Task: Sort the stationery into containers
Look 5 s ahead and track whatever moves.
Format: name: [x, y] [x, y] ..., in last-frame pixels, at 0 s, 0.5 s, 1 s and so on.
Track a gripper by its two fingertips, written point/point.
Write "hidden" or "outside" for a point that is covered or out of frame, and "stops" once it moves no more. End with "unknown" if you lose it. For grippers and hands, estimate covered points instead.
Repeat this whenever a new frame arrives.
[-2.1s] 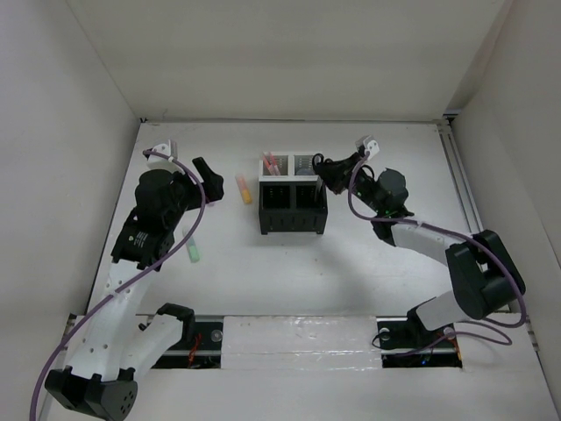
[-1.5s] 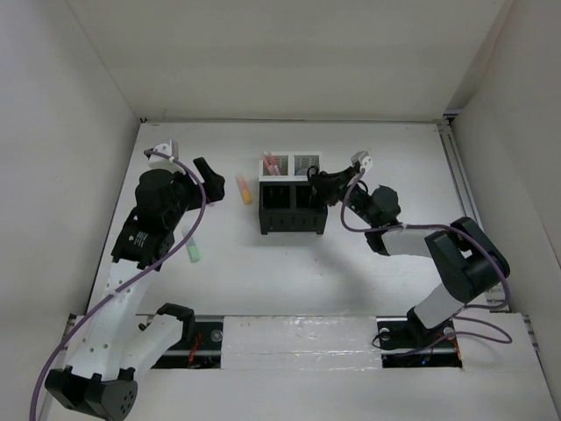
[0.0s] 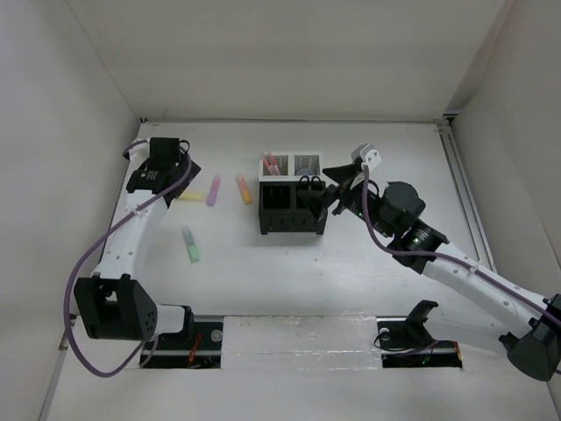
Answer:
yellow highlighter: [190, 196] [190, 196] [190, 196] [186, 191] [178, 183] [178, 163] [224, 162] [258, 161] [265, 168] [267, 175] [271, 181]
robot's left gripper: [168, 199]/[190, 173] [173, 207]/[189, 183] [176, 210]/[188, 186] [178, 211]/[186, 194] [173, 204]/[175, 199] [158, 145]/[162, 140] [239, 149]/[244, 149] [255, 151]/[260, 152] [264, 158]/[268, 159] [265, 164]/[269, 164] [271, 171]/[276, 172]
robot's right gripper: [298, 190]/[322, 169] [305, 192]/[329, 172] [310, 195]/[334, 173] [312, 194]/[336, 173] [314, 195]/[338, 174] [314, 194]/[339, 173] [342, 194]/[369, 174] [346, 194]/[374, 177] [343, 195]/[372, 178] [340, 196]/[368, 179] [338, 199]/[365, 179]

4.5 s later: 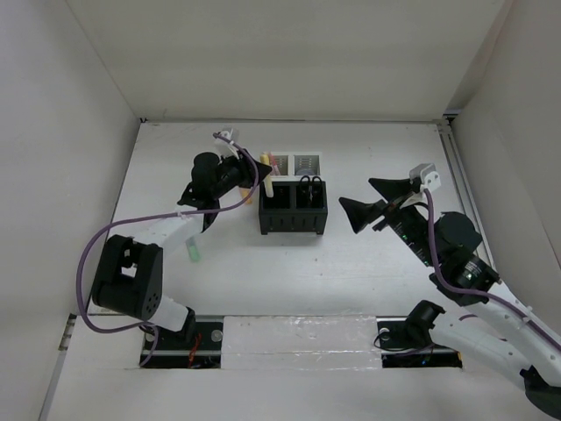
yellow highlighter: [267, 175] [271, 181] [276, 189] [283, 198] stops
purple highlighter: hidden hidden hidden hidden [213, 190] [213, 190] [213, 190] hidden hidden [261, 165] [271, 168]
robot's left gripper: [265, 166]/[269, 166] [276, 175]/[280, 175] [269, 176]/[279, 177] [242, 156]/[272, 155] [196, 148]/[224, 136] [201, 186]/[227, 180] [206, 187]/[222, 183] [204, 184]/[208, 183] [219, 132]/[224, 131] [259, 158]/[263, 158] [269, 160]/[273, 161]
robot's right gripper: [340, 196]/[368, 179] [338, 199]/[365, 180] [338, 201]/[365, 180] [333, 203]/[359, 182] [327, 205]/[352, 183] [318, 209]/[342, 188] [319, 210]/[343, 187] [321, 209]/[345, 186] [328, 203]/[353, 182] stops

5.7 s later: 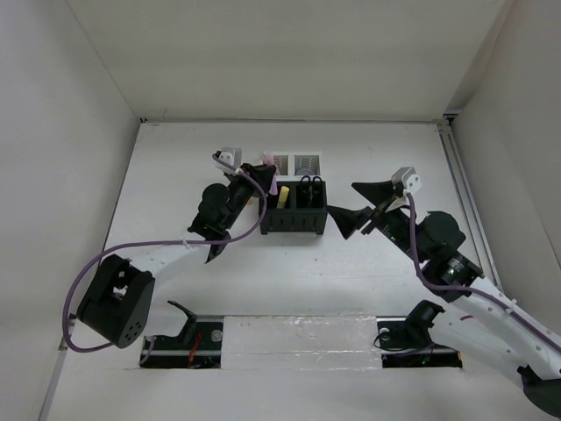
purple highlighter: [272, 175] [270, 179] [273, 198] stops
orange highlighter: [244, 189] [244, 189] hidden hidden [244, 189] [244, 189] [243, 189] [235, 193] [224, 168] [273, 162] [284, 164]
robot's left gripper: [269, 164]/[273, 165] [268, 170]/[272, 171] [259, 174]/[279, 175] [207, 135]/[231, 113] [222, 185]/[246, 170] [226, 188]/[250, 175] [225, 191]/[242, 182] [227, 187]/[230, 185] [206, 158]/[210, 155] [266, 145]/[271, 145] [281, 155]/[287, 156]
robot's right gripper: [326, 205]/[351, 183] [325, 206]/[349, 184] [322, 210]/[345, 187] [318, 211]/[340, 188] [323, 212]/[345, 187] stops

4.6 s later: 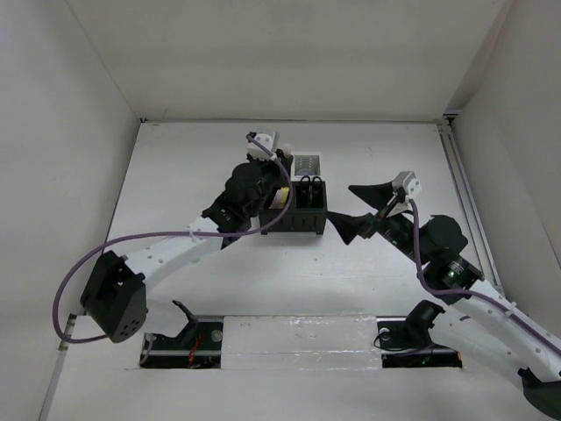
orange highlighter: [286, 160] [283, 169] [281, 185] [281, 195] [282, 200] stops
green highlighter: [190, 245] [190, 245] [190, 245] [190, 245] [190, 245] [190, 245] [190, 245] [192, 244] [196, 232] [206, 158] [268, 156]
robot's left gripper: [283, 153]/[288, 154] [279, 157]/[284, 157] [276, 165]/[281, 166] [265, 172]/[285, 176] [230, 165]/[264, 156] [143, 244]/[160, 217] [170, 241]/[195, 222] [181, 245]/[203, 231] [191, 235]/[195, 232] [203, 148]/[208, 146] [266, 155]/[271, 155]
robot's right gripper: [325, 210]/[348, 186] [322, 210]/[345, 187] [324, 210]/[347, 187] [324, 210]/[347, 187] [322, 211]/[344, 187] [315, 212]/[336, 189] [316, 217]/[336, 193] [316, 219]/[336, 194] [322, 218]/[341, 193] [324, 211]/[345, 189] [330, 208]/[353, 188]

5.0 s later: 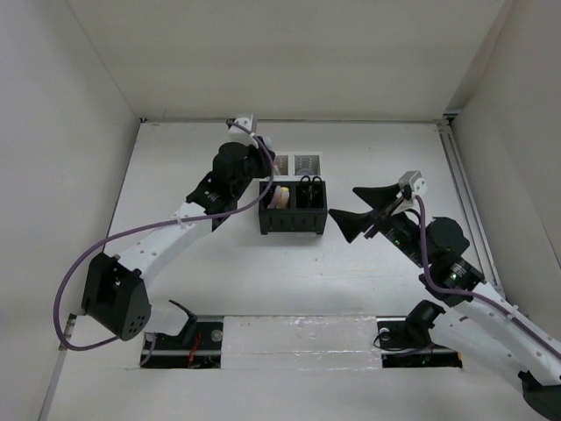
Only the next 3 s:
green highlighter: [267, 155] [270, 168] [272, 180] [271, 192] [274, 199] stops
robot's left gripper: [267, 152]/[272, 152] [273, 171]/[277, 171] [269, 175]/[274, 176] [265, 174]/[276, 176] [244, 171]/[277, 171] [176, 188]/[208, 166] [137, 230]/[165, 207]
robot's right gripper: [329, 208]/[352, 188] [328, 208]/[352, 189] [328, 208]/[352, 189] [327, 208]/[351, 189] [330, 206]/[355, 188] [386, 187]/[421, 183] [421, 208]/[456, 207]

